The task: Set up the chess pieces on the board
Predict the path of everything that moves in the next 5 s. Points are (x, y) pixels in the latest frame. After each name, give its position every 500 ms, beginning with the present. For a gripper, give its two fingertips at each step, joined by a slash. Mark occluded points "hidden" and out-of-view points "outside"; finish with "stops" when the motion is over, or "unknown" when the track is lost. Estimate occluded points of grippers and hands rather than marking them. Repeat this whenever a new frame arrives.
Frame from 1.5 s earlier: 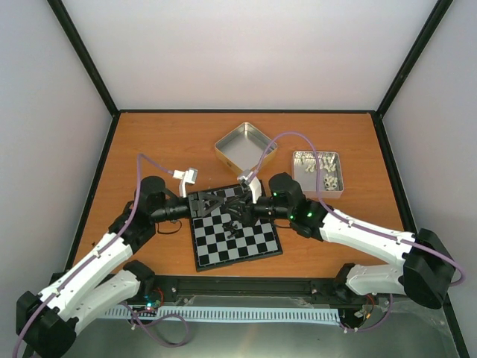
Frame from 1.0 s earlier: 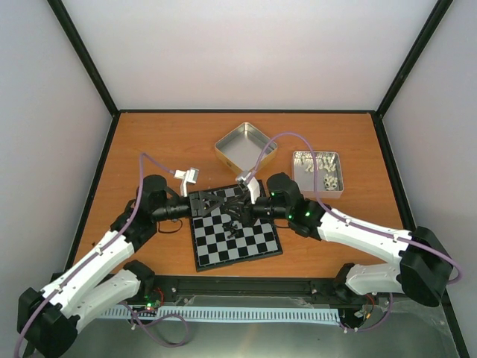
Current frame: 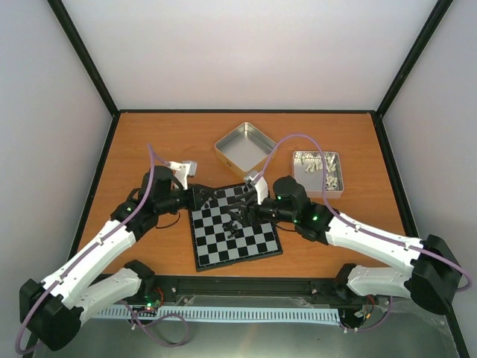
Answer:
black chess piece: (215, 194) hidden hidden hidden hidden hidden hidden (245, 189) hidden hidden hidden
robot's left gripper: (212, 191)/(213, 191) (228, 176)/(230, 177) (237, 182)/(239, 182) (239, 184)/(241, 185) (240, 185)/(242, 186) (238, 186)/(242, 187) (236, 183)/(243, 186) (216, 164)/(229, 167) (179, 173)/(197, 177) (178, 176)/(196, 182) (178, 177)/(196, 182)
robot's right gripper: (225, 209)/(235, 200) (249, 200)/(264, 196) (271, 200)/(287, 199) (271, 201)/(287, 201) (270, 203)/(286, 202) (270, 203)/(287, 201) (269, 202)/(286, 201) (267, 205)/(283, 203) (254, 211)/(266, 209) (240, 221)/(249, 218) (238, 225)/(246, 221)

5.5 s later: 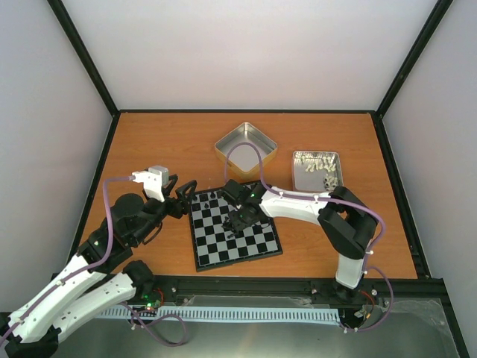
robot's left gripper: (178, 177)/(196, 182) (178, 177)/(197, 182) (192, 183)/(209, 189) (209, 207)/(222, 211) (193, 202)/(211, 202) (184, 203)/(202, 201) (179, 202)/(198, 199) stops
robot's right gripper: (238, 223)/(244, 220) (239, 224)/(243, 222) (239, 206)/(244, 206) (243, 197)/(247, 200) (232, 201)/(242, 203) (222, 197)/(233, 197) (218, 197)/(227, 197) (217, 193)/(226, 192) (214, 189)/(221, 189) (216, 193)/(223, 193) (211, 186)/(218, 186)

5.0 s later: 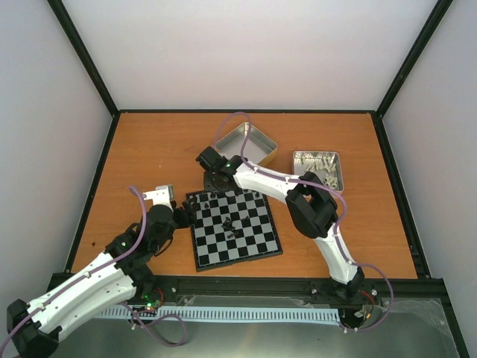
robot's left gripper: (176, 202)/(196, 200) (175, 202)/(195, 199) (174, 202)/(194, 199) (174, 202)/(194, 199) (174, 201)/(194, 198) (179, 202)/(200, 201) (198, 195)/(220, 200) (222, 196)/(237, 201) (231, 191)/(243, 197) (233, 188)/(241, 191) (237, 189)/(242, 192)
robot's right gripper: (211, 186)/(218, 186) (216, 192)/(220, 192) (220, 200)/(227, 200) (221, 199)/(228, 198) (224, 197)/(227, 197) (228, 198)/(231, 198) (239, 187)/(242, 188) (250, 184)/(252, 187) (244, 182)/(245, 184) stops

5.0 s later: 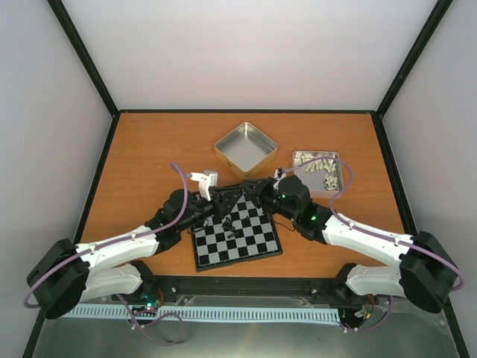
robot's left gripper: (237, 190)/(242, 192) (239, 189)/(243, 191) (239, 190)/(242, 191) (238, 189)/(240, 190) (232, 198)/(233, 199) (218, 213)/(220, 213) (213, 208)/(215, 208) (212, 206)/(214, 206) (211, 206)/(214, 207) (212, 205)/(214, 205) (212, 202)/(214, 203)
robot's right gripper: (242, 182)/(243, 185) (241, 184)/(242, 187) (240, 182)/(241, 185) (238, 182)/(240, 185) (246, 182)/(254, 192) (270, 190)/(281, 198) (277, 191)/(288, 200) stops

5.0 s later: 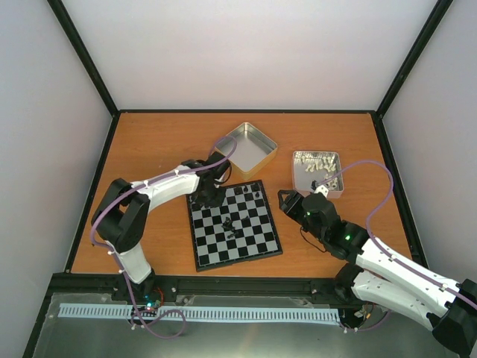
robot's left gripper: (212, 202)/(214, 203) (211, 190)/(221, 192) (199, 186)/(213, 189) (193, 182)/(209, 186) (189, 180)/(206, 184) (182, 178)/(199, 182) (178, 177)/(196, 180) (177, 177)/(196, 180) (177, 176)/(196, 179) (178, 177)/(196, 179) (206, 194)/(222, 200)
robot's right gripper: (280, 191)/(291, 200) (280, 192)/(292, 200) (261, 205)/(276, 208) (249, 214)/(260, 219) (242, 213)/(250, 217) (243, 214)/(251, 216) (241, 217)/(249, 219) (240, 217)/(248, 218) (242, 216)/(247, 217) (244, 212)/(248, 213) (244, 202)/(247, 204)

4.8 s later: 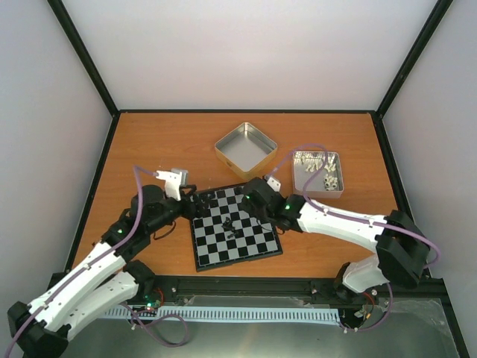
robot's left gripper: (196, 187)/(214, 192) (224, 208)/(236, 213) (232, 208)/(238, 210) (233, 208)/(234, 208) (228, 208)/(229, 208) (234, 205)/(235, 205) (237, 205)/(239, 205) (237, 203)/(238, 203) (236, 201)/(238, 202) stops
robot's right gripper: (244, 200)/(248, 202) (242, 202)/(245, 205) (236, 201)/(237, 205) (233, 202)/(234, 206) (238, 197)/(246, 210) (270, 196)/(280, 208) (283, 196)/(294, 208) stops

